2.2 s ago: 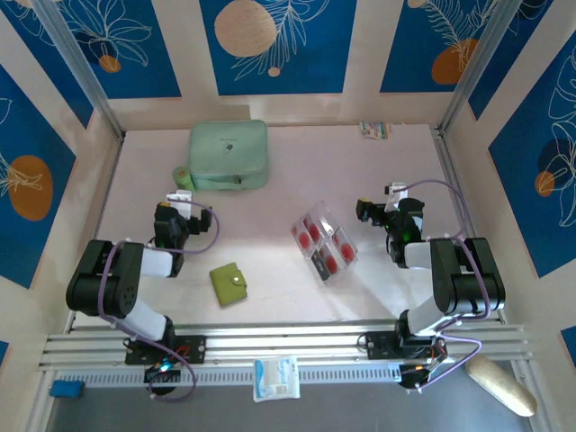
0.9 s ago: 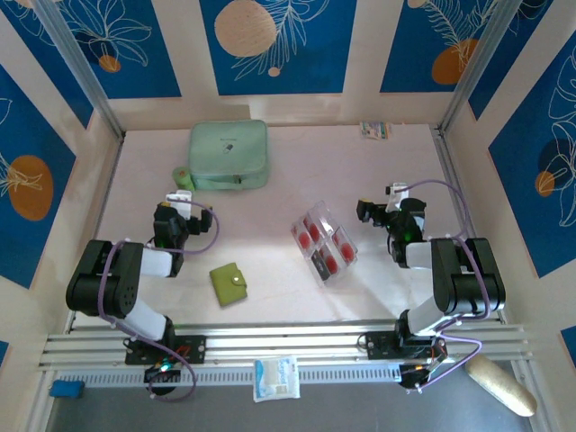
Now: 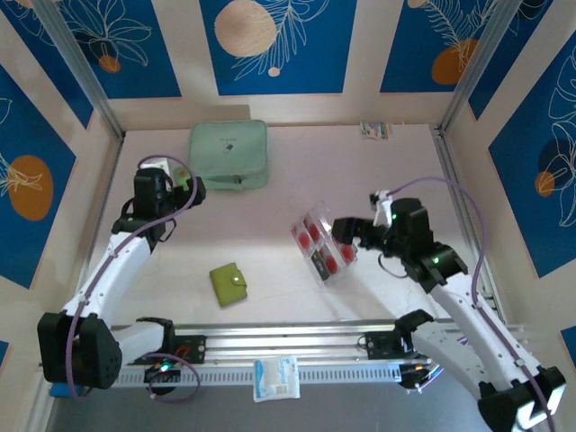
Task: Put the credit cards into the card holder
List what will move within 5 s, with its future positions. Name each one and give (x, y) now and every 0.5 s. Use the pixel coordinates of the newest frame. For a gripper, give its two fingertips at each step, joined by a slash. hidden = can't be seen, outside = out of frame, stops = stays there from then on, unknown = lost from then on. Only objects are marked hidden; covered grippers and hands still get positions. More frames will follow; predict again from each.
clear acrylic stand with cards: (324, 243) (324, 243) (324, 242) (324, 232) (321, 205) (320, 200) (319, 195) (319, 190) stops
robot's left gripper: (165, 193)/(197, 184) (181, 206)/(211, 198) (190, 209)/(221, 203) (191, 209)/(222, 204) (191, 211)/(222, 206) (189, 220)/(220, 215) (190, 229)/(220, 221) (190, 229)/(220, 221) (190, 231)/(219, 223) stops
robot's right gripper: (335, 223)/(360, 225) (314, 297)/(340, 296) (303, 285)/(329, 287) (302, 269)/(327, 274) (301, 235)/(325, 242) (286, 227)/(308, 229) (257, 270)/(274, 271) (246, 284)/(258, 286) (243, 291)/(253, 292) (239, 291)/(246, 292) (241, 289)/(242, 289)

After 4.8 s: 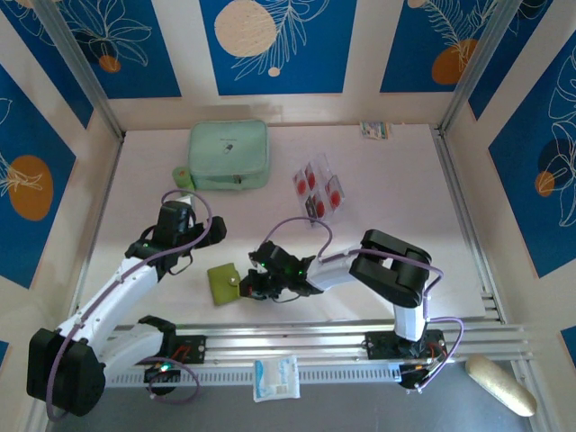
olive green card holder: (225, 283) (243, 262) (265, 233) (263, 222) (255, 216) (252, 211) (249, 212) (247, 219) (246, 225) (244, 229) (243, 232)
robot's left gripper: (189, 234)/(219, 226) (196, 233)/(224, 224) (217, 215)/(239, 202) (235, 211)/(251, 196) (240, 207)/(250, 194) (242, 201)/(247, 193) (244, 200)/(245, 199) (242, 209)/(243, 207) (241, 212)/(243, 211) (240, 216)/(241, 215) (239, 220)/(240, 218)
robot's right gripper: (240, 293)/(240, 293) (250, 268)/(251, 268) (279, 237)/(279, 237) (273, 230)/(273, 231) (266, 224)/(266, 224) (263, 221)/(263, 221) (262, 222)/(263, 224) (271, 215)/(283, 218) (251, 224)/(270, 220) (248, 228)/(265, 224) (249, 231)/(254, 230)

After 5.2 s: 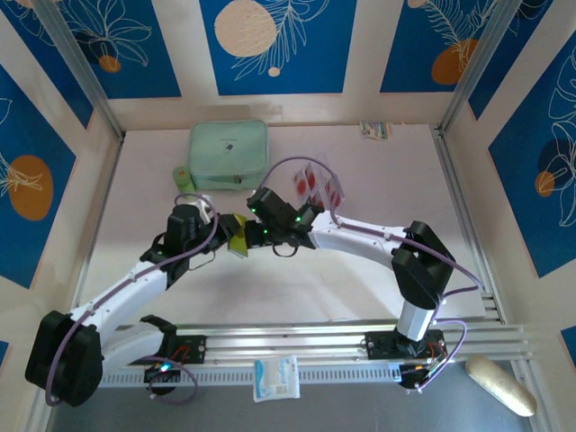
olive green card holder: (242, 234) (245, 229) (249, 216) (252, 210) (253, 207) (254, 205) (255, 204) (255, 203) (256, 204) (258, 209) (261, 216)
robot's left gripper: (238, 223)/(240, 221) (241, 217)/(242, 216) (244, 205)/(245, 203) (247, 198)/(247, 196) stops
robot's right gripper: (252, 235)/(252, 235) (291, 252)/(291, 252) (270, 220)/(287, 222) (272, 215)/(281, 219) (270, 212)/(276, 216) (271, 212)/(275, 216) (272, 209)/(275, 215) (270, 208)/(273, 214) (273, 209)/(275, 214) (269, 210)/(271, 216) (267, 211)/(268, 212)

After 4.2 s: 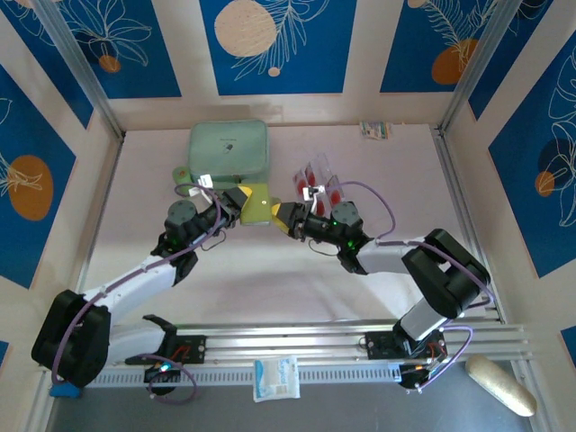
olive green card holder: (256, 204) (259, 212) (263, 219) (266, 227) (268, 240) (270, 253) (272, 260) stops
robot's left gripper: (250, 192)/(250, 191) (250, 195)/(251, 194) (249, 197)/(250, 192) (236, 218)/(250, 203) (238, 237)/(264, 231) (244, 245)/(273, 246) (246, 249)/(275, 253) (248, 251)/(278, 255) (251, 245)/(280, 249) (251, 247)/(281, 251) (243, 249)/(273, 255)
robot's right gripper: (271, 210)/(273, 215) (268, 209)/(269, 214) (268, 211)/(268, 211) (278, 232)/(278, 232) (277, 253)/(278, 253) (283, 260)/(284, 260) (285, 261)/(285, 261) stops

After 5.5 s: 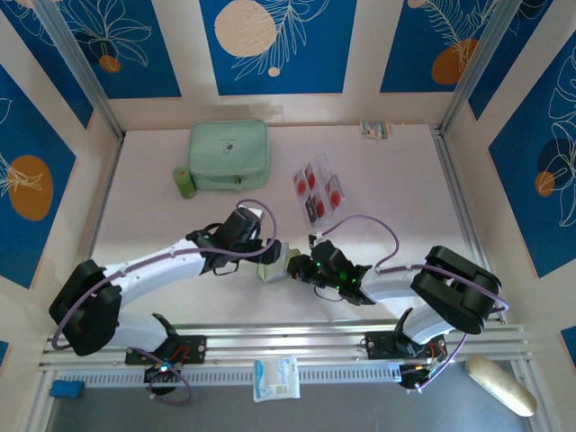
robot's left gripper: (244, 242)/(274, 249) (237, 245)/(267, 251) (219, 255)/(250, 262) (231, 241)/(263, 246) (270, 234)/(295, 227) (265, 256)/(289, 249) (261, 257)/(287, 254) (254, 259)/(281, 257) (239, 257)/(269, 256) (222, 264)/(253, 264) (220, 262)/(251, 264)
robot's right gripper: (289, 263)/(290, 263) (290, 263)/(291, 263) (292, 264)/(292, 264) (292, 264)/(293, 264) (292, 264)/(293, 264) (292, 263)/(292, 263) (291, 262)/(292, 263) (291, 262)/(292, 262) (293, 263)/(293, 263) (293, 263)/(294, 263) (299, 253)/(307, 256)

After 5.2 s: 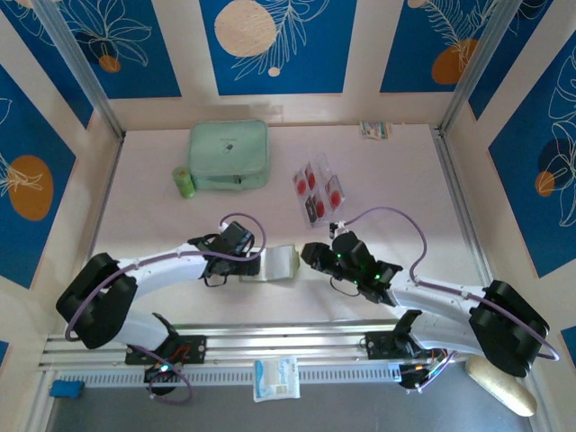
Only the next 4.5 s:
robot's left gripper: (220, 262)/(251, 263) (221, 261)/(252, 262) (218, 262)/(249, 264) (216, 265)/(247, 266) (216, 263)/(247, 264) (216, 261)/(247, 262) (231, 255)/(259, 249) (228, 255)/(256, 246) (217, 263)/(247, 257) (216, 265)/(247, 260)
robot's right gripper: (304, 249)/(309, 251) (276, 254)/(277, 254) (287, 260)/(288, 260) (285, 258)/(285, 258) (264, 250)/(264, 250) (260, 256)/(261, 256) (259, 256)/(260, 256) (260, 256)/(260, 256) (261, 255)/(262, 255) (283, 263)/(283, 263)

